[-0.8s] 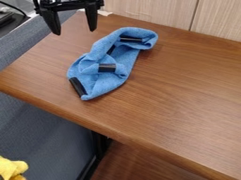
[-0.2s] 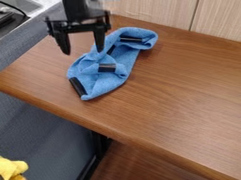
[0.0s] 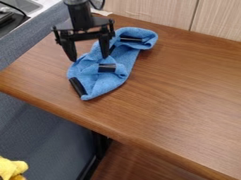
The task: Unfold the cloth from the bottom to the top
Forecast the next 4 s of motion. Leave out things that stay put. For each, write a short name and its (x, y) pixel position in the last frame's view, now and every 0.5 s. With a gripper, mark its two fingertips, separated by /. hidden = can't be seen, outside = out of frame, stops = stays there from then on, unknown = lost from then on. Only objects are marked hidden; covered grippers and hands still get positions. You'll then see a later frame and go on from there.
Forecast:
black robot gripper: (74, 61)/(105, 58) (78, 63)/(105, 61) (81, 61)/(95, 61) (95, 46)/(104, 47) (117, 29)/(126, 28) (129, 30)/(137, 27) (133, 39)/(140, 35) (126, 39)/(142, 35) (121, 39)/(146, 35)

